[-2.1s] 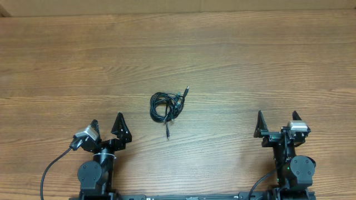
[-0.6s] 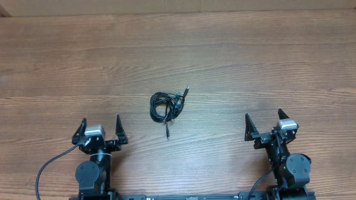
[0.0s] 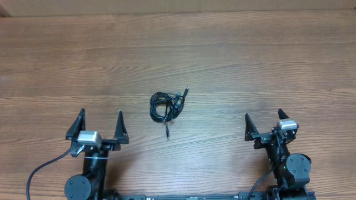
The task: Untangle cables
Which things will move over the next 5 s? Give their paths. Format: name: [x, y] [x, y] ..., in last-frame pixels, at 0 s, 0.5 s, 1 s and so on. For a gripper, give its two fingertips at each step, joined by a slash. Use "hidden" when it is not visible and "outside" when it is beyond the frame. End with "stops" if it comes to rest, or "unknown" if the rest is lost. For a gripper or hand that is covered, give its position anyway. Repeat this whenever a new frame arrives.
black cable bundle: [167, 107] [167, 107] [167, 107] [167, 107] [167, 107] [167, 107] [168, 107] [173, 109] [191, 117] [189, 116] [182, 110]
robot's left gripper: [86, 109]/[120, 111] [84, 94]/[120, 100] [100, 84]/[133, 91] [142, 90]/[168, 101] [143, 102]/[168, 110] [141, 106]/[165, 110] [145, 109]/[164, 112] [156, 108]/[157, 108] [182, 120]/[182, 120] [180, 115]/[180, 115] [160, 100]/[161, 101]

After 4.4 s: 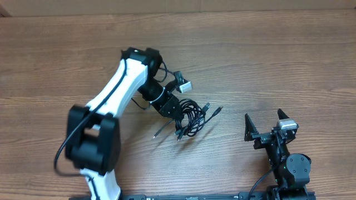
black cable bundle: [191, 118] [183, 111] [176, 105] [185, 119] [206, 147] [217, 151] [226, 150] [235, 149] [241, 158] [245, 159] [250, 174]
robot's left gripper: [182, 117]/[182, 118] [163, 104]/[164, 105] [152, 98]/[153, 98] [177, 112]/[177, 113] [196, 129]/[196, 130] [220, 127]/[220, 128] [236, 129]/[236, 130] [239, 128]/[239, 129] [244, 137]/[244, 138] [245, 140]/[244, 141] [252, 158]/[252, 159]
robot's right gripper: [248, 114]/[277, 110] [248, 114]/[277, 110] [243, 119]/[266, 111] [254, 141]/[279, 132] [255, 145]/[281, 132] [252, 151]/[273, 137] [251, 154]/[269, 140] [250, 155]/[267, 142] [251, 153]/[269, 142] [258, 148]/[279, 143] [265, 142]/[288, 140]

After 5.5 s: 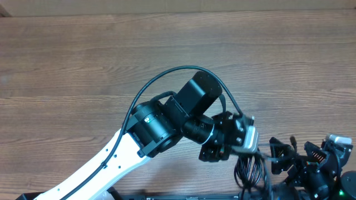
black cable bundle: [251, 171] [250, 126] [241, 101] [256, 107] [264, 112] [268, 115] [268, 114] [256, 101] [237, 78] [264, 88] [273, 93]
robot's left gripper: [252, 156]/[252, 156] [232, 116]/[232, 117] [222, 98]/[222, 98] [239, 104]/[239, 105] [246, 115]/[246, 115] [249, 118]/[250, 118] [251, 118]/[251, 118] [247, 98]/[247, 98] [219, 82]/[220, 82] [243, 93]/[243, 93] [252, 99]/[253, 99]
robot's right gripper: [273, 139]/[305, 143] [274, 140]/[306, 144] [271, 140]/[301, 143] [265, 137]/[294, 135] [266, 134]/[295, 131] [264, 128]/[292, 126] [246, 131]/[271, 120] [240, 143]/[263, 128] [248, 130]/[265, 125] [266, 114]/[275, 117] [271, 113]/[278, 116]

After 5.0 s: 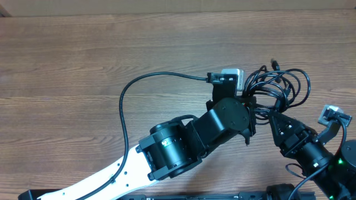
black cable bundle: [273, 93] [276, 93] [276, 96] [276, 99] [279, 98] [262, 77] [252, 74] [266, 81] [264, 77] [266, 80] [257, 73]
robot's left gripper: [252, 99]/[253, 99] [258, 101]/[258, 101] [255, 100]/[255, 100] [260, 101]/[260, 101] [263, 100]/[263, 100] [244, 78]/[244, 78] [240, 84]/[241, 84] [260, 97]/[260, 97] [256, 92]/[256, 91] [255, 92]/[255, 92] [260, 99]/[260, 99]
robot's right gripper: [271, 113]/[278, 116] [272, 116]/[273, 116] [257, 131]/[257, 131] [255, 138]/[256, 138] [270, 136]/[270, 136] [269, 136]/[290, 144] [268, 115]/[288, 120] [281, 104]/[303, 112] [294, 112]/[318, 125] [273, 107]/[297, 111] [290, 117]/[316, 132]

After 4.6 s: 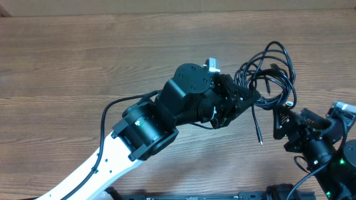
black cable bundle: [266, 81] [255, 71] [249, 68] [258, 77] [265, 84] [263, 84] [260, 82] [260, 83] [260, 83] [257, 81] [253, 77]
robot's left gripper: [258, 96]/[258, 96] [257, 94]/[257, 94] [235, 79]/[236, 79] [247, 92]/[247, 92] [250, 95]/[250, 94] [248, 95]/[249, 95] [245, 92]/[245, 92] [248, 95]/[248, 95] [249, 97]/[249, 97] [243, 91]/[244, 91] [240, 88]/[241, 88]
robot's right gripper: [277, 105]/[302, 110] [282, 120]/[307, 132] [254, 115]/[269, 113] [261, 109]/[269, 109] [260, 111]/[268, 109] [258, 111]/[266, 110] [257, 112]/[265, 111] [258, 107]/[267, 106] [259, 98]/[261, 98] [248, 108]/[248, 108] [240, 116]/[241, 116]

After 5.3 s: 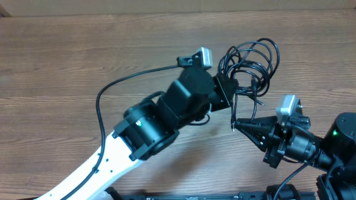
black cable bundle: [248, 72] [228, 54] [234, 91] [248, 107] [246, 108] [255, 104] [257, 96] [246, 99] [244, 99] [236, 100] [223, 116]
robot's left gripper: [234, 81]/[234, 81] [218, 66]/[219, 66] [216, 91]/[216, 91] [231, 107]/[231, 107] [208, 103]/[233, 121] [200, 102]/[230, 109] [208, 110]/[237, 102] [215, 109]/[237, 102] [221, 109]/[234, 105] [234, 106]/[234, 106] [207, 112]/[207, 113]
robot's right gripper: [236, 124]/[236, 124] [228, 167]/[242, 143] [244, 123]/[269, 120] [240, 123]/[257, 114] [249, 119]/[250, 119] [257, 115]/[257, 115] [257, 108]/[257, 108] [246, 112]/[246, 112] [245, 113]/[245, 113] [243, 113]/[244, 113] [243, 120]/[264, 120]

